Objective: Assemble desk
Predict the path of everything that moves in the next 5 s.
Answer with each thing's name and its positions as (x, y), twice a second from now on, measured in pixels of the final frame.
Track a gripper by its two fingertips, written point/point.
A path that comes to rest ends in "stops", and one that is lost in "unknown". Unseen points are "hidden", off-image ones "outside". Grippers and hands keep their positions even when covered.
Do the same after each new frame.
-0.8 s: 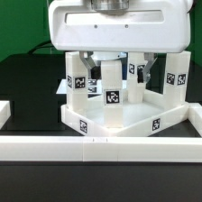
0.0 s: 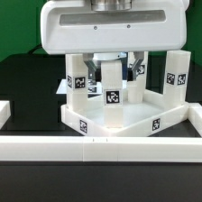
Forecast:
white square desk leg: (112, 95) (114, 95) (117, 95) (119, 95) (121, 96) (121, 96) (121, 96) (122, 96) stops
gripper: (100, 80)/(127, 79) (104, 80)/(123, 80) (109, 79)/(124, 82) (114, 79)/(122, 83) (119, 79)/(120, 84) (115, 76)/(121, 87) (108, 76)/(132, 87) (106, 77)/(144, 85) (106, 80)/(147, 83) (116, 81)/(135, 82) (112, 81)/(129, 83)

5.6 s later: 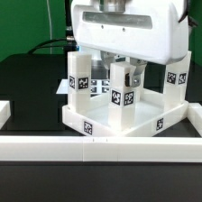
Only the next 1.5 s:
white square desk leg: (122, 97) (119, 97) (116, 97) (114, 98)
gripper: (116, 80)/(129, 84) (105, 79)/(113, 84) (103, 72)/(122, 81) (112, 57)/(133, 64)

